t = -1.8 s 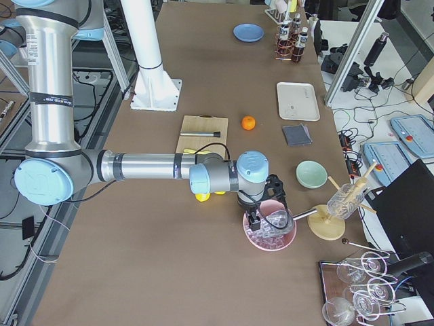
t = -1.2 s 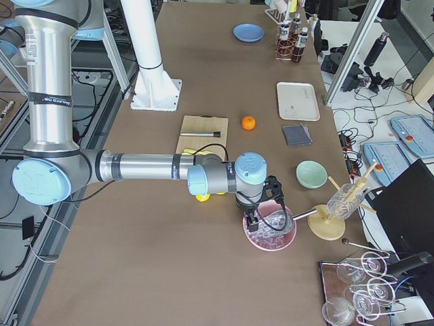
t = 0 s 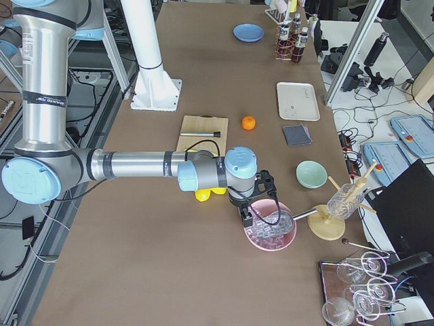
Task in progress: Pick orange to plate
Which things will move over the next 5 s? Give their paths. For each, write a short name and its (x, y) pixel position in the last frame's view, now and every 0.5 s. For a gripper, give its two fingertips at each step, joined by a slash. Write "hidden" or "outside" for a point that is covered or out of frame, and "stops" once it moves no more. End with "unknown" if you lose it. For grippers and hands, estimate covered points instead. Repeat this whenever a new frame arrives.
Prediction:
robot's left gripper: outside outside outside outside outside/(239, 1) (242, 10)/(240, 15) (243, 17)/(241, 22) (245, 23)/(244, 28) (245, 28)/(244, 32) (246, 30)/(245, 31) (251, 30)/(251, 30)
robot's right gripper: (237, 200)/(245, 222) (235, 200)/(243, 222) (234, 200)/(242, 223) (233, 201)/(241, 223) (230, 202)/(238, 225) (229, 202)/(236, 224) (227, 202)/(234, 225) (228, 201)/(234, 224) (228, 201)/(235, 223) (228, 196)/(236, 219) (236, 180)/(243, 201)

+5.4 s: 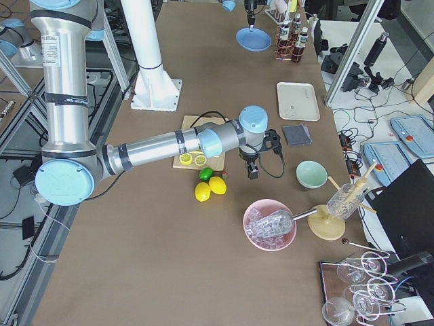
orange: (248, 123) (248, 123) (248, 123) (248, 123) (248, 123) (248, 123) (248, 123) (245, 113) (242, 103) (237, 95) (230, 87)
blue plate: (254, 39) (252, 52) (245, 63) (237, 73) (230, 83) (228, 85) (227, 86) (226, 87) (225, 89) (223, 86) (223, 85)
robot's left gripper: (250, 33)/(250, 34) (247, 46)/(247, 46) (242, 62)/(242, 63) (231, 74)/(231, 74) (227, 76)/(228, 77) (227, 77)/(227, 78) (226, 78)/(226, 78) (227, 73)/(229, 77) (241, 59)/(243, 63) (249, 52)/(250, 57) (251, 49)/(253, 54)
robot's right gripper: (244, 157)/(250, 177) (249, 131)/(253, 148) (246, 117)/(249, 132) (246, 114)/(248, 128) (245, 114)/(246, 126) (247, 116)/(248, 128) (247, 118)/(248, 128) (247, 112)/(248, 122) (242, 98)/(242, 108) (237, 89)/(236, 99) (232, 82)/(231, 91)

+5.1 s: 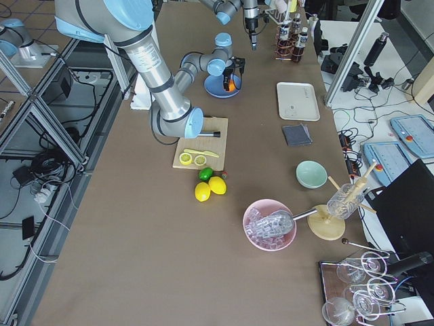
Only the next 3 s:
robot's left gripper: (252, 48)/(253, 52) (254, 41)/(255, 45) (254, 41)/(255, 45) (256, 36)/(256, 42) (258, 14)/(256, 19) outside outside
robot's right gripper: (229, 81)/(228, 91) (221, 80)/(220, 89) (221, 79)/(220, 89) (231, 78)/(230, 90) (246, 116)/(249, 131) (249, 174)/(256, 195) (241, 201)/(249, 224)

